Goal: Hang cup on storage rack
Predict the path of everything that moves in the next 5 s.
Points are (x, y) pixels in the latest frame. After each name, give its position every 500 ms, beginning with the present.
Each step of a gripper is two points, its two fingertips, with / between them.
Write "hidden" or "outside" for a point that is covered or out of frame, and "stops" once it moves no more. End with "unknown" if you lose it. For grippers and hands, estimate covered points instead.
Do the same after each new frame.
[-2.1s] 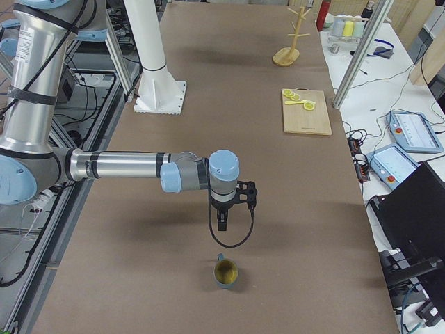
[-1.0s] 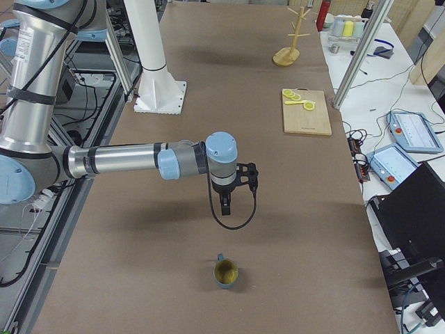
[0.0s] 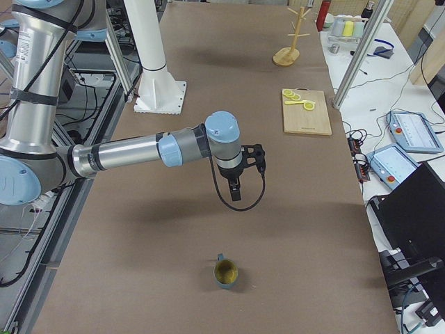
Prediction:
robot's right gripper: (234, 176)/(237, 198) (228, 185)/(231, 208) (221, 218)/(223, 243) (212, 255)/(214, 282) (219, 272)/(221, 302) (222, 277)/(224, 306) (223, 274)/(226, 302) (224, 273)/(228, 298) (225, 277)/(227, 294) (227, 284)/(227, 286) (238, 276)/(238, 278)

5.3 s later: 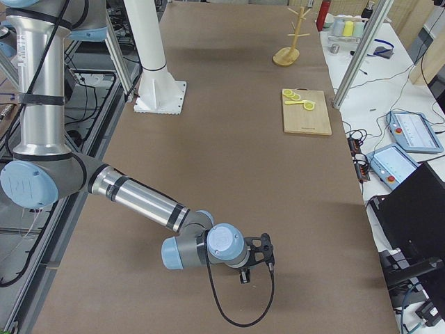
blue cup with yellow interior: hidden hidden (268, 205) (266, 173) (264, 141) (260, 115) (250, 100) (244, 93) (241, 91) (239, 92) (238, 93)
robot's right gripper: (246, 266)/(246, 268) (257, 243)/(257, 245) (266, 207)/(266, 208) (269, 174)/(269, 175) (264, 144)/(263, 145) (256, 115)/(256, 116) (244, 100)/(244, 100) (240, 91)/(239, 92) (236, 89)/(235, 90) (233, 91)/(233, 92) (234, 91)/(232, 92)

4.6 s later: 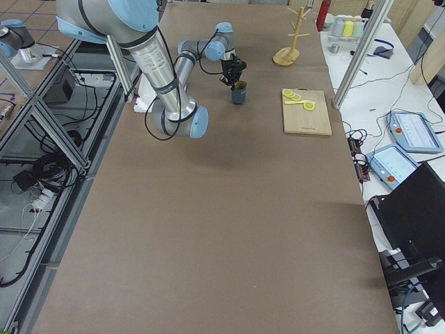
robot's left gripper: outside outside outside outside outside outside/(246, 3) (258, 15)/(250, 18) (257, 37)/(249, 40) (252, 62)/(244, 66) (252, 76)/(243, 80) (250, 81)/(240, 85)
robot's right gripper: (233, 91)/(232, 92) (235, 90)/(232, 92) (245, 84)/(233, 92) (258, 90)/(248, 99) (271, 107)/(264, 118) (277, 134)/(276, 149) (270, 173)/(272, 194) (251, 202)/(253, 225) (245, 208)/(245, 232) (246, 212)/(246, 236) (254, 221)/(253, 246)

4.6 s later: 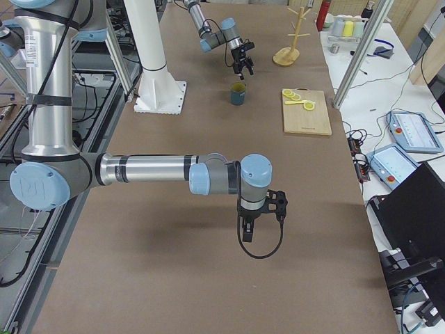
robot's left gripper: (252, 76)/(243, 81) (249, 81)/(240, 86) (246, 85)/(237, 90) (245, 89)/(239, 92) (245, 91)/(240, 94) (245, 92)/(241, 94) (244, 92)/(240, 94) (243, 93)/(240, 94) (242, 92)/(241, 93) (242, 91)/(242, 92) (244, 88)/(243, 88)
robot's right gripper: (247, 213)/(246, 237) (255, 221)/(254, 245) stops

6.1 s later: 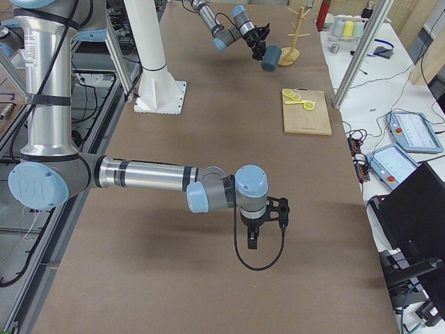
blue cup with yellow interior: (271, 58) (282, 49) (292, 41) (299, 33) (306, 26) stops
robot's left gripper: (265, 67)/(265, 66) (277, 56)/(278, 56) (281, 50)/(282, 50) (287, 44)/(287, 44) (296, 34)/(297, 34) (296, 32)/(297, 32) (296, 31)/(296, 30) (294, 30)/(294, 30) (292, 31)/(293, 30) stops
robot's right gripper: (255, 220)/(254, 244) (255, 219)/(256, 242) (253, 211)/(256, 234) (253, 209)/(257, 232) (253, 208)/(257, 231) (254, 207)/(258, 230) stops

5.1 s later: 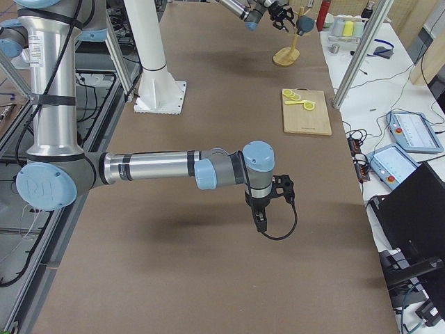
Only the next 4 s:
robot's left gripper: (288, 33)/(293, 29) (284, 34)/(295, 24) (279, 29)/(291, 18) (272, 21)/(283, 8) (259, 17)/(267, 4) (255, 16)/(254, 7) (255, 13)/(249, 11) (259, 6)/(252, 11) outside/(255, 4)
robot's right gripper: (256, 206)/(260, 229) (256, 206)/(260, 229) (255, 207)/(260, 230) (254, 208)/(259, 230) (253, 208)/(258, 231) (252, 209)/(256, 232) (251, 210)/(255, 233) (250, 211)/(254, 234) (247, 213)/(250, 236)

